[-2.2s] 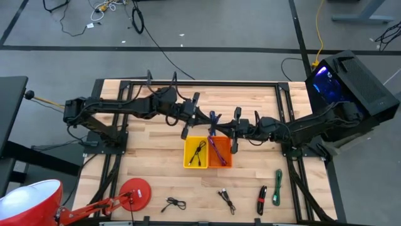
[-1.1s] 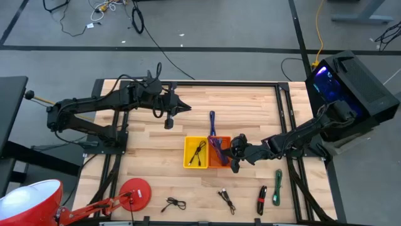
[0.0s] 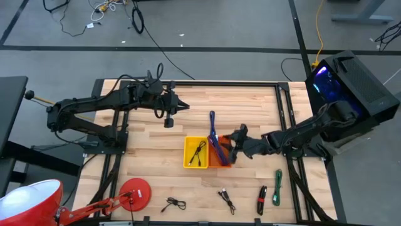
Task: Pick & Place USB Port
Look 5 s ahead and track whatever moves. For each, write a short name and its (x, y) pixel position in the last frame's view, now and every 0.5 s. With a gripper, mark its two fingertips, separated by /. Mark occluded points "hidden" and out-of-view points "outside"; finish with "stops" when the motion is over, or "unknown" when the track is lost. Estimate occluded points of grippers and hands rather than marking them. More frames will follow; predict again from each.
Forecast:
blue bundled cable: (212, 124) (212, 124) (212, 124) (212, 124) (212, 124) (212, 124) (212, 124) (215, 122) (219, 112) (217, 104) (216, 117)
robot's left gripper: (189, 106)/(189, 108) (187, 105)/(187, 106) (184, 101)/(184, 102) (181, 103)/(181, 104) (181, 104)/(181, 105) (181, 104)/(181, 105) (181, 104)/(181, 105) (181, 104)/(181, 105) (181, 104)/(181, 105) (182, 109)/(182, 111) (182, 109)/(182, 110)
robot's right gripper: (219, 143)/(222, 136) (219, 111)/(222, 106) (214, 106)/(217, 100) (213, 111)/(216, 106) (212, 115)/(215, 110) (210, 115)/(213, 111) (213, 117)/(216, 113) (211, 119)/(212, 118) (209, 105)/(209, 105) (209, 94)/(209, 94) (209, 111)/(209, 111)

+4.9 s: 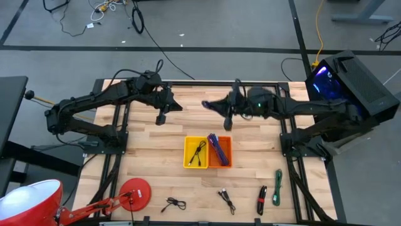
blue bundled cable: (216, 111) (217, 132) (221, 136) (221, 141) (219, 147) (218, 150) stops
robot's right gripper: (210, 104)/(210, 104) (210, 126)/(210, 126) (219, 128)/(219, 128) (222, 129)/(222, 129) (218, 140)/(218, 140) (219, 143)/(219, 143) (218, 144)/(220, 142) (225, 138)/(228, 134) (247, 148)/(248, 147) (265, 168)/(265, 167) (277, 171)/(279, 170)

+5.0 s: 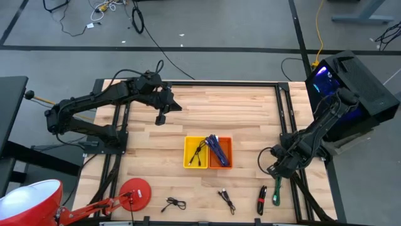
green bundled cable: (277, 187) (277, 188) (277, 189) (273, 184) (260, 160) (244, 138) (234, 137) (229, 144) (225, 149) stops
robot's right gripper: (277, 171)/(279, 170) (278, 172)/(282, 169) (278, 173)/(281, 171) (273, 169)/(273, 169) (261, 145)/(261, 145) (248, 127)/(248, 127) (238, 118)/(238, 118) (229, 131)/(229, 131) (223, 137)/(223, 137) (220, 133)/(221, 131) (220, 124)/(222, 120)

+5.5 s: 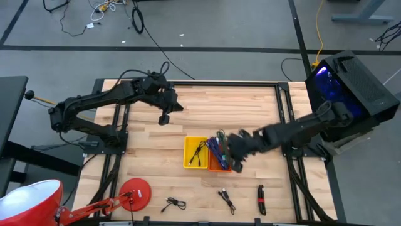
black cable with red strap: (261, 200) (261, 200) hidden hidden hidden hidden hidden (219, 132) (211, 128) (206, 126) (206, 126)
robot's left gripper: (183, 110)/(183, 111) (183, 111)/(183, 112) (182, 112)/(182, 113) (182, 112)/(182, 113) (182, 112)/(182, 113) (183, 111)/(182, 112) (187, 109)/(187, 110) (196, 115)/(196, 116) (198, 120)/(197, 122) (203, 121)/(199, 129) (207, 121)/(204, 127)
robot's right gripper: (226, 156)/(227, 152) (249, 178)/(251, 176) (259, 196)/(262, 194) (258, 198)/(263, 195) (259, 199)/(264, 196) (259, 195)/(260, 194) (238, 151)/(239, 150) (210, 133)/(210, 132) (203, 127)/(203, 126) stops

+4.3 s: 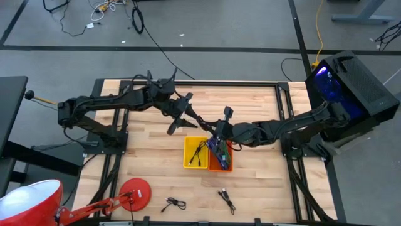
black cable with red strap: (206, 126) (206, 126) (206, 126) (198, 123) (189, 133) (184, 142) (189, 149) (191, 151) (192, 151) (192, 150) (192, 148)
robot's left gripper: (200, 120)/(197, 127) (207, 120)/(203, 129) (207, 121)/(206, 124) (202, 111)/(202, 114) (194, 130)/(193, 133) (188, 136)/(187, 138) (193, 144)/(193, 146) (197, 147)/(197, 149) (197, 146)/(197, 148) (197, 139)/(198, 145) (198, 129)/(199, 135)
robot's right gripper: (203, 125)/(203, 124) (201, 127)/(201, 125) (202, 126)/(203, 124) (213, 126)/(215, 122) (235, 116)/(237, 113) (238, 114)/(240, 111) (239, 111)/(241, 108) (239, 111)/(241, 108) (239, 111)/(241, 108) (239, 111)/(241, 109) (236, 117)/(238, 114)

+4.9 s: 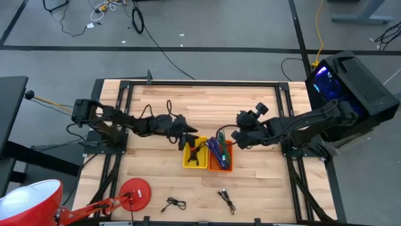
blue bundled cable: (219, 153) (219, 153) (219, 153) (219, 153) (219, 153) (219, 153) (219, 153) (219, 153) (217, 152) (209, 147) (207, 146)
blue bundled cable: (216, 154) (216, 154) (216, 154) (216, 154) (216, 154) (216, 154) (216, 154) (216, 154) (214, 153) (205, 147) (204, 146)
purple bundled cable: (217, 154) (217, 154) (217, 154) (217, 154) (217, 154) (217, 154) (217, 154) (217, 154) (216, 153) (207, 148) (206, 147)
green bundled cable: (224, 147) (224, 147) (224, 147) (224, 147) (224, 147) (224, 147) (224, 147) (224, 147) (222, 146) (216, 144) (215, 144)
black cable with red strap: (192, 148) (192, 148) (192, 148) (192, 148) (192, 148) (192, 148) (192, 148) (192, 148) (191, 147) (182, 143) (181, 143)
black USB cable: (227, 201) (227, 201) (227, 201) (227, 201) (227, 201) (228, 201) (229, 200) (228, 199) (223, 195) (211, 184) (201, 184)
black USB cable: (197, 153) (197, 153) (197, 153) (197, 153) (197, 153) (197, 153) (197, 153) (197, 153) (194, 152) (183, 149) (182, 148)
yellow bin: (195, 153) (195, 153) (195, 153) (195, 153) (195, 153) (195, 153) (195, 153) (195, 153) (193, 152) (181, 147) (180, 147)
orange bin: (221, 156) (221, 156) (221, 156) (221, 156) (221, 156) (221, 156) (221, 156) (221, 156) (218, 155) (208, 150) (207, 149)
robot's left gripper: (198, 132)/(199, 138) (197, 119)/(198, 125) stops
robot's right gripper: (238, 114)/(240, 111) (223, 150)/(224, 147) (226, 181)/(226, 180) (225, 205)/(226, 204) (229, 209)/(231, 206) (229, 209)/(232, 206) (233, 206)/(235, 203) (233, 204)/(233, 203) (227, 193)/(227, 193) (213, 182)/(213, 182) (202, 192)/(202, 192)

